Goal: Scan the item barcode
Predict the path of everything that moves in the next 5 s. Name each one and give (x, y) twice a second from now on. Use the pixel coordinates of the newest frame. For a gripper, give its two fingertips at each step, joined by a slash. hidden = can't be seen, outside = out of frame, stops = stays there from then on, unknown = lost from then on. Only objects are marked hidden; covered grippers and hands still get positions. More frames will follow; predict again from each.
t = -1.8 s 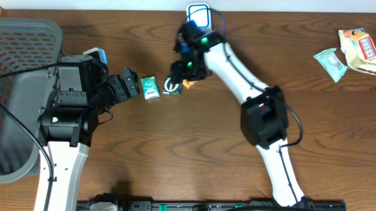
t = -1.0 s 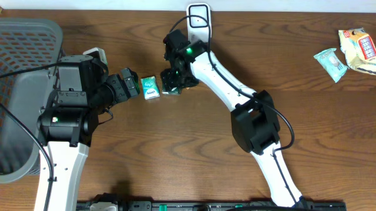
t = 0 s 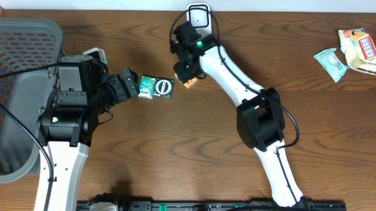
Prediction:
small orange packet: (187, 79) (187, 78) (186, 78) (186, 79) (200, 57) (211, 35) (215, 24) (210, 24) (204, 26) (199, 27) (225, 23)
robot's right gripper: (179, 77)/(191, 71) (185, 72)/(200, 64) (185, 74)/(195, 71) (188, 77)/(189, 77) (199, 57)/(199, 57) (218, 30)/(218, 30) (216, 22)/(216, 22) (215, 22)/(215, 22) (185, 29)/(185, 29) (195, 22)/(195, 22) (232, 26)/(232, 26)

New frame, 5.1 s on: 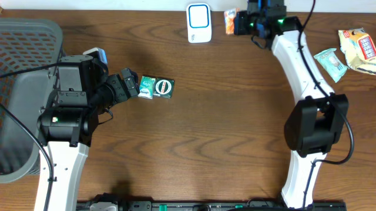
small orange packet: (231, 22) hidden hidden hidden hidden hidden (341, 52) stops
dark green box with round white label: (163, 87) (163, 87) (163, 87) (163, 87) (163, 87) (163, 87) (163, 87) (163, 87) (163, 87) (163, 88) (199, 79)
robot's right gripper: (236, 19)/(236, 19) (210, 5)/(210, 5) (206, 11)/(206, 11) (217, 12)/(217, 12) (321, 36)/(326, 35) (305, 45)/(332, 49) (236, 37)/(248, 42) (172, 69)/(178, 68) (140, 75)/(154, 73) (145, 86)/(156, 85) (182, 79)/(195, 79)

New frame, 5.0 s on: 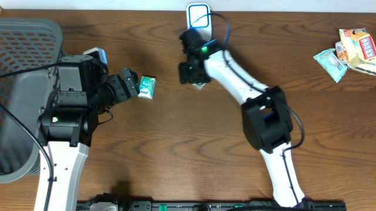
small teal tissue pack: (147, 87) (147, 87) (147, 87) (147, 88) (160, 85) (187, 72) (205, 55) (214, 49) (214, 49) (203, 56) (204, 12)
robot's right gripper: (182, 79)/(195, 79) (159, 72)/(174, 70) (147, 88)/(160, 87) (145, 88)/(155, 88) (157, 92)/(157, 92) (190, 71)/(190, 71) (212, 54)/(212, 54) (216, 51)/(216, 51) (216, 51)/(216, 51) (204, 59)/(204, 59) (214, 16)/(214, 16)

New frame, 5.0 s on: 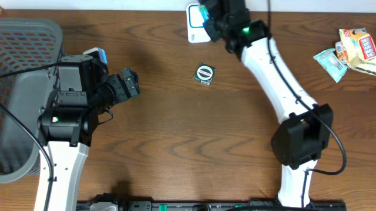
small teal tissue pack: (204, 12) hidden hidden hidden (345, 72) hidden (345, 93) stops
robot's right gripper: (214, 16)/(214, 16) (207, 18)/(207, 18) (223, 22)/(223, 22) (332, 43)/(333, 43) (320, 47)/(350, 48) (238, 44)/(251, 43) (195, 60)/(218, 59) (190, 54)/(216, 52) (191, 76)/(213, 67) (202, 92)/(222, 85) (189, 67)/(212, 54)

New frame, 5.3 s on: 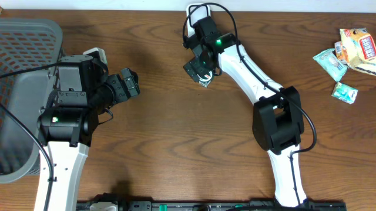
dark green box with round white label: (204, 76) (204, 76) (204, 76) (204, 76) (203, 76) (202, 58) (201, 35) (201, 25) (201, 26) hidden hidden
robot's right gripper: (190, 73)/(210, 58) (195, 82)/(210, 67) (196, 81)/(209, 69) (194, 81)/(208, 69) (195, 78)/(205, 69) (187, 64)/(199, 60) (193, 23)/(198, 22) (193, 16)/(197, 20) (193, 17)/(196, 19) (202, 17)/(211, 19) (205, 3)/outside

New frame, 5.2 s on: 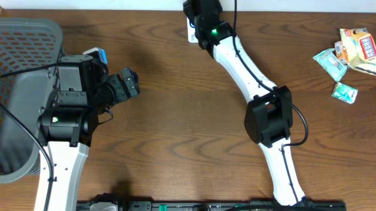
dark green box with round white label: hidden hidden hidden hidden (311, 47) (311, 42) (311, 42) (311, 43) (314, 42) (317, 42) (319, 41)
robot's right gripper: outside (200, 7)/outside (197, 13)/(206, 3) (218, 7)/outside (311, 21)/(332, 17) (329, 44)/(360, 49) (317, 18)/(338, 24) (303, 25)/(307, 27) (320, 36)/(327, 39) (319, 20)/(345, 33) (311, 31)/(343, 45)

